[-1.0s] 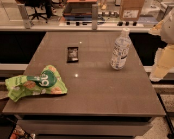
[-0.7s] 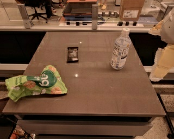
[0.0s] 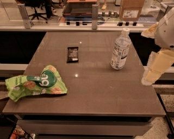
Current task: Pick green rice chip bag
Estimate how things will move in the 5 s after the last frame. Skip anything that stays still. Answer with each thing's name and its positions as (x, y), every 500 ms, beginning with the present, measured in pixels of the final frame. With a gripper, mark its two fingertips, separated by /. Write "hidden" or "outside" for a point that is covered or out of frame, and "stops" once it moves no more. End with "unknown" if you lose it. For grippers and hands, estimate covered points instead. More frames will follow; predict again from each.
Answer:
green rice chip bag: (37, 84) (37, 84) (37, 84) (37, 84) (37, 84) (37, 84) (37, 84) (37, 84) (37, 84) (33, 88) (32, 89)
robot gripper: (145, 83)/(142, 34) (124, 94)/(119, 41) (102, 101)/(101, 47) (82, 95)/(85, 45) (73, 92)/(79, 46) (70, 90)/(78, 47) (63, 93)/(73, 51) (53, 98)/(65, 57) (43, 102)/(54, 62) (32, 103)/(42, 68) (28, 100)/(36, 72)

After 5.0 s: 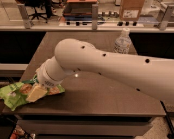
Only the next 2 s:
green rice chip bag: (32, 89) (31, 89) (30, 89) (37, 80) (46, 65)
robot gripper: (28, 100)/(36, 72) (27, 98)/(33, 76) (26, 97)/(32, 78) (34, 87)/(38, 70) (44, 71)/(47, 54)

